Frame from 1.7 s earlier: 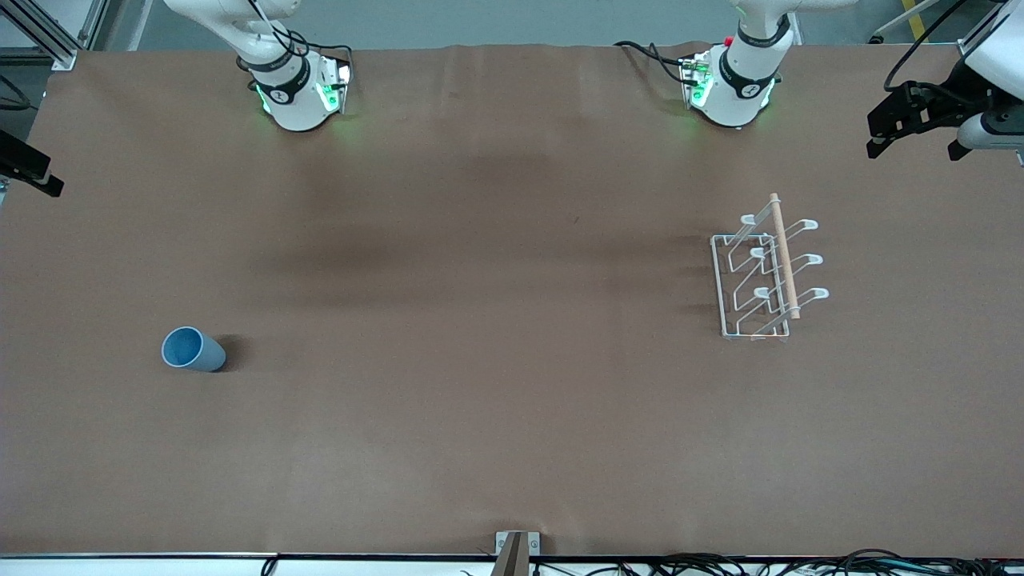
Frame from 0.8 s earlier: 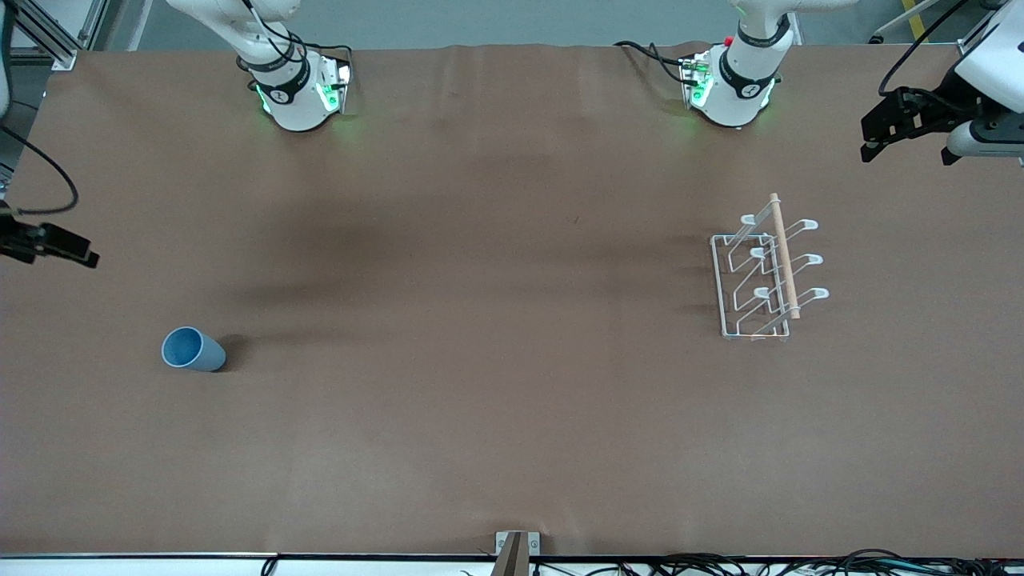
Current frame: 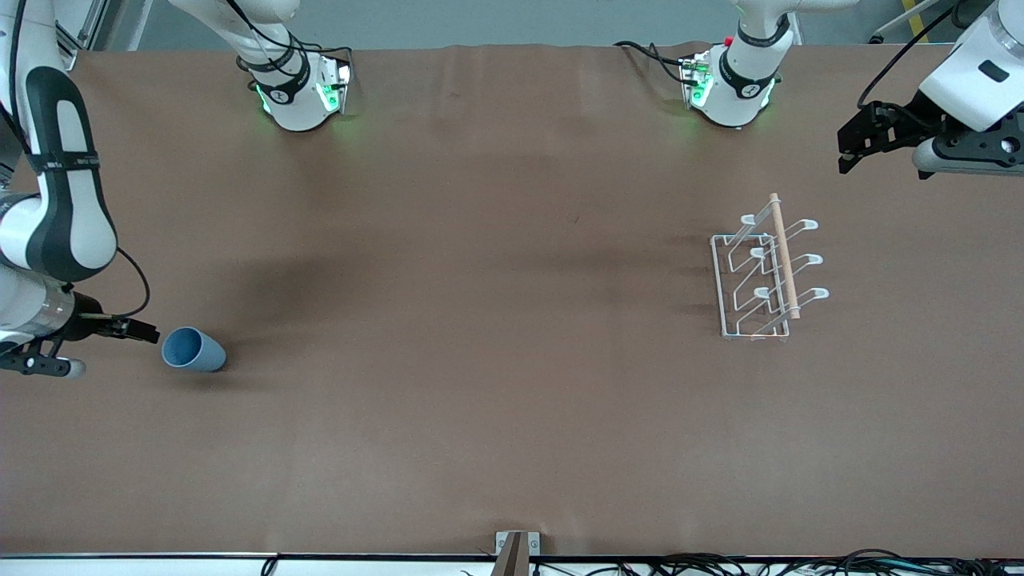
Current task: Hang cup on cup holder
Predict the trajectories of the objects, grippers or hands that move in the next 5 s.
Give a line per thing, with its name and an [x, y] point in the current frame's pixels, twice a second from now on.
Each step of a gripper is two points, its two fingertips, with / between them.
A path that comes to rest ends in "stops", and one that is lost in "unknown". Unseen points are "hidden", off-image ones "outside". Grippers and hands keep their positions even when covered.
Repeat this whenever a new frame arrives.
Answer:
blue cup: [194, 349] [194, 349] [197, 351] [201, 344] [253, 310] [366, 258] [413, 228] [461, 198] [498, 175] stops
robot's left gripper: [844, 169]/[917, 173] [838, 184]/[909, 190] [828, 200]/[897, 206] [822, 200]/[890, 208] [826, 197]/[893, 205] [751, 170]/[811, 194] [602, 102]/[656, 145] [522, 99]/[563, 152] [496, 137]/[528, 192] [492, 149]/[518, 203] [483, 165]/[504, 214]
robot's right gripper: [109, 331]/[153, 337] [139, 338]/[176, 346] [169, 344]/[182, 347] [178, 343]/[180, 344] [226, 311]/[229, 311] [349, 263]/[350, 262] [423, 224]/[425, 223] [457, 202]/[458, 201] [478, 185]/[479, 183] stops

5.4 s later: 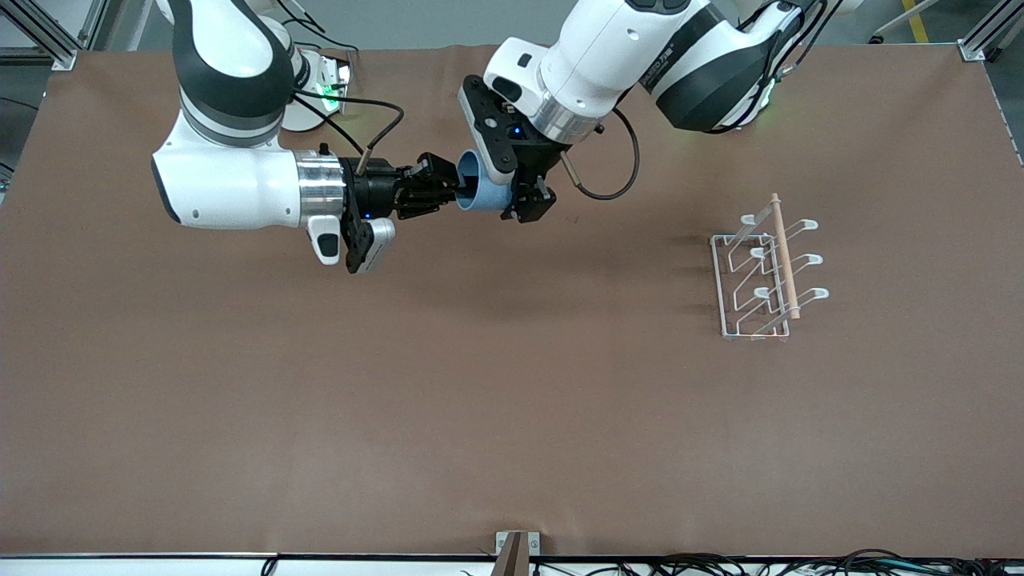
blue cup: [498, 182] [587, 207] [670, 231] [729, 255] [788, 279] [797, 286] [788, 281] [774, 280] [761, 289] [749, 298] [746, 301]
robot's left gripper: [487, 172]/[505, 216] [567, 192]/[587, 234] [675, 214]/[696, 253] [766, 249]/[779, 293] [812, 264]/[820, 308] [816, 270]/[822, 313] [799, 265]/[808, 302] [788, 266]/[796, 301] [785, 268]/[798, 310] [800, 258]/[839, 296] [777, 251]/[846, 261]
robot's right gripper: [474, 191]/[480, 183] [439, 215]/[465, 187] [283, 282]/[325, 265] [113, 281]/[169, 265] outside/[62, 215] outside/[69, 176] outside/[59, 174] outside/[65, 175] [5, 176]/[77, 177] stops

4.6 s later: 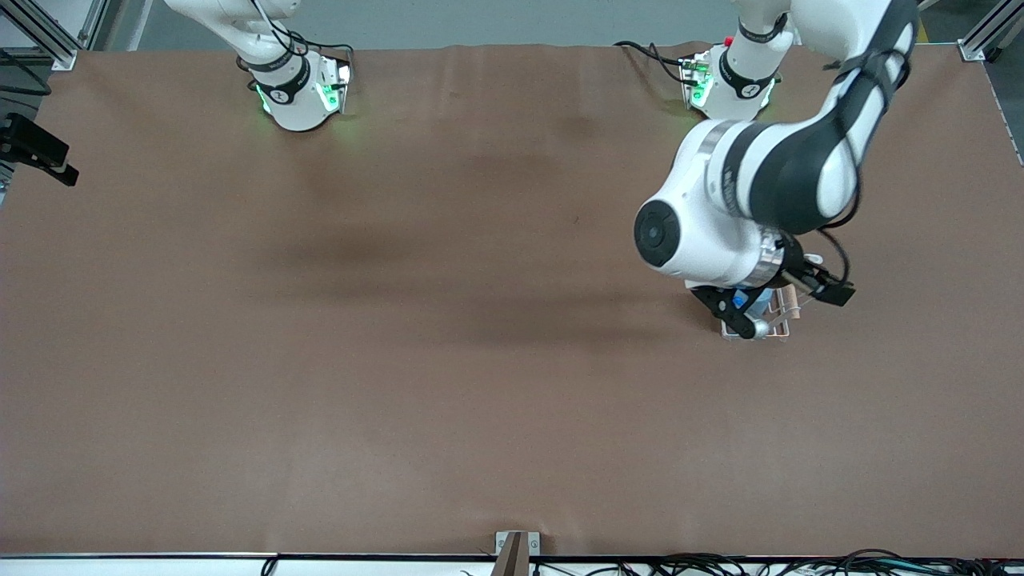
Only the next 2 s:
robot's left gripper: [799, 255]/[848, 287] [772, 251]/[845, 255] [795, 231]/[878, 224] [782, 224]/[861, 222] [821, 212]/[896, 209]

